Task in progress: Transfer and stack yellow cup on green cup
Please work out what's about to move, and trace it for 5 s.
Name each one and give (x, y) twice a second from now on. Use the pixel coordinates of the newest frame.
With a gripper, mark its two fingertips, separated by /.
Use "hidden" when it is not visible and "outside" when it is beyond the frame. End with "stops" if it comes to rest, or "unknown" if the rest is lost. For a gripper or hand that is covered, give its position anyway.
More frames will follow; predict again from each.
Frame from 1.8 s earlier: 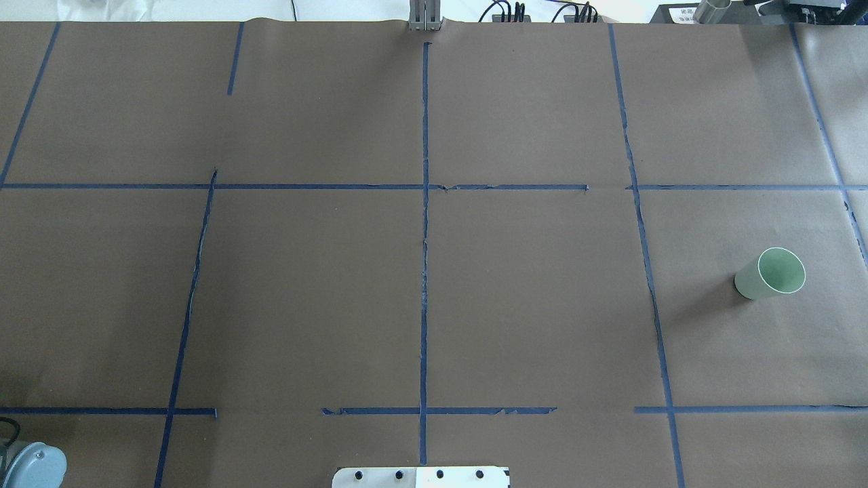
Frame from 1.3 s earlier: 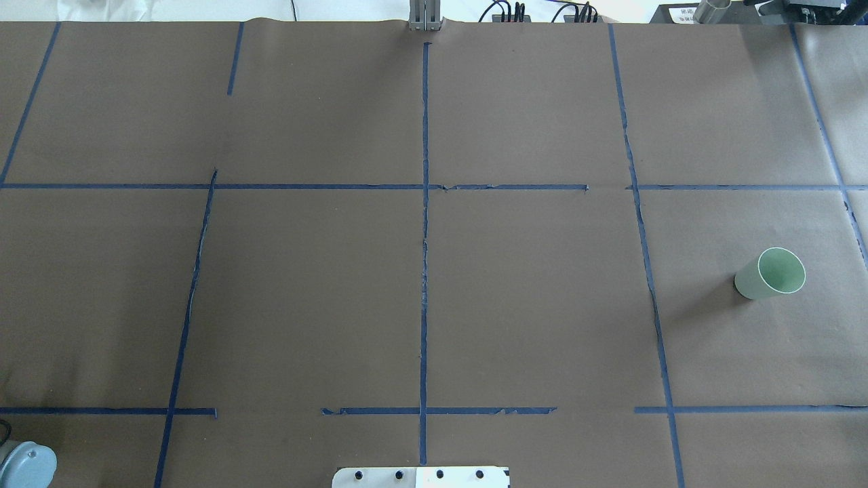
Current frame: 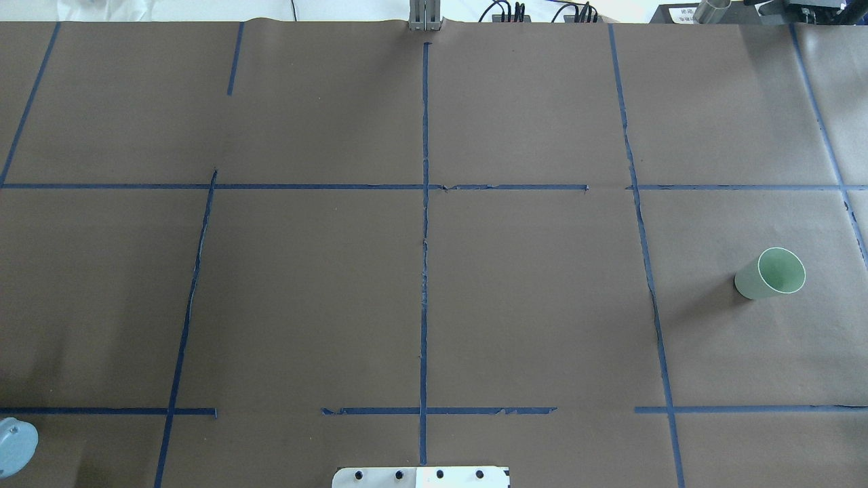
yellow cup: hidden hidden hidden hidden (11, 70) (98, 38) (223, 9) (335, 22) (378, 60) (392, 81) (396, 91)
robot's left gripper: outside outside outside outside outside (60, 17)/(108, 9) (219, 10)/(266, 12) (319, 32)/(363, 35) (359, 60)/(403, 62) (373, 81)/(416, 83) (377, 90)/(420, 93)
robot's right gripper: outside outside outside outside outside outside outside outside (748, 140)/(800, 139) (635, 90)/(694, 98) (512, 62)/(577, 73)

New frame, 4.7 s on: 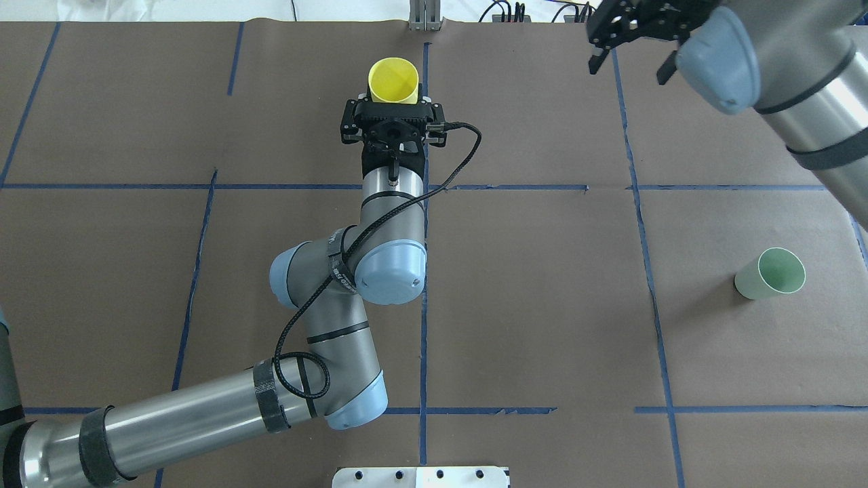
yellow cup: (395, 87) (397, 93) (400, 99) (399, 101) (399, 102) (398, 103) (398, 104) (397, 104) (397, 104) (388, 81) (378, 35)
robot's left gripper: (374, 85)/(417, 87) (378, 93)/(421, 95) (380, 97)/(423, 100) (380, 99)/(423, 101) (380, 99)/(422, 101) (381, 98)/(423, 100) (380, 99)/(422, 101) (379, 99)/(422, 101) (379, 99)/(422, 102) (372, 102)/(428, 105) (366, 107)/(423, 111)
robot's right gripper: (592, 77)/(653, 87) (475, 51)/(541, 62) (407, 60)/(471, 67) (406, 88)/(462, 87) (403, 88)/(450, 87) (398, 93)/(439, 92) (404, 97)/(431, 97) (408, 99)/(429, 98) (413, 98)/(420, 98) (413, 93)/(414, 93) (404, 18)/(405, 18)

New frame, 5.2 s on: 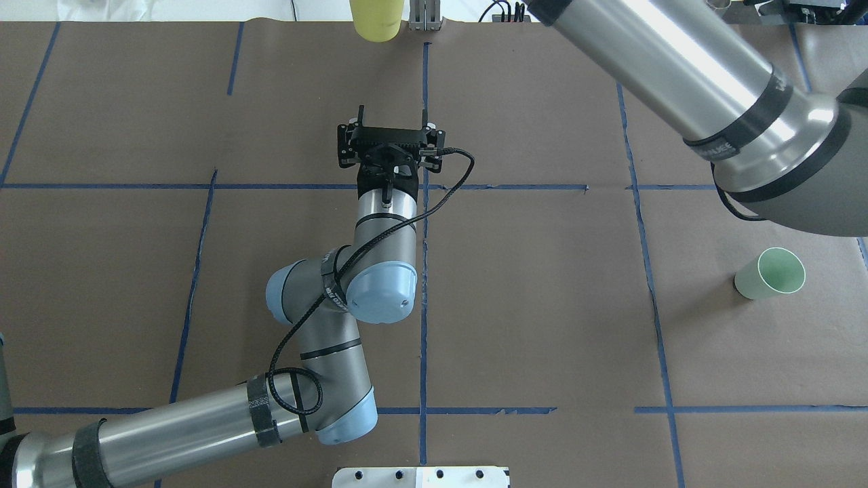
yellow cup: (376, 4) (430, 0) (534, 16) (651, 91) (746, 173) (794, 227) (807, 245) (805, 250) (794, 258) (783, 267) (780, 270)
robot's left gripper: (365, 109)/(422, 113) (355, 113)/(411, 119) (335, 67)/(391, 82) (314, 31)/(369, 54) (283, 63)/(333, 86) (266, 93)/(314, 113) (265, 104)/(313, 120) stops
robot's right gripper: outside outside (562, 8)/(563, 8) (675, 85)/(676, 85) (769, 172)/(770, 172) (811, 227)/(812, 226) (820, 242)/(820, 242) (821, 243)/(821, 243) (820, 244)/(821, 243) (810, 248)/(832, 239) (817, 248)/(862, 231)

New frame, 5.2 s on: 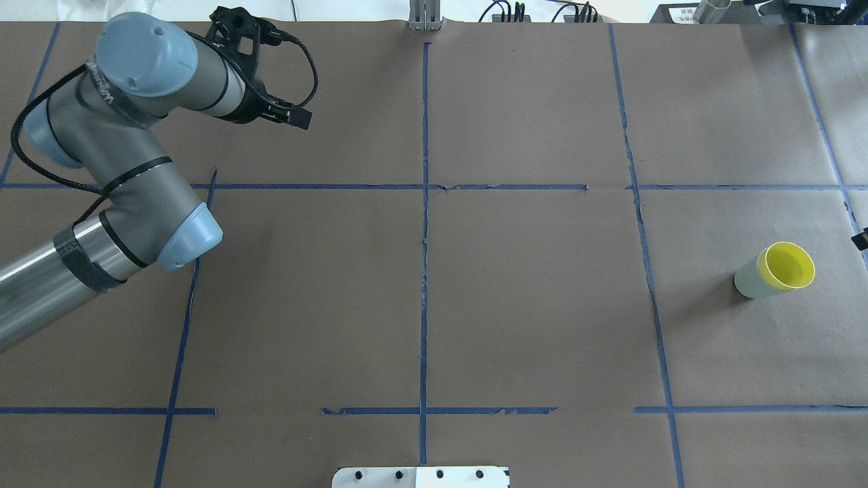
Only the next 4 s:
robot's left gripper: (254, 104)/(302, 121) (181, 81)/(227, 106) (20, 74)/(60, 107) outside outside outside outside outside outside
robot's right gripper: (843, 250)/outside outside outside stops

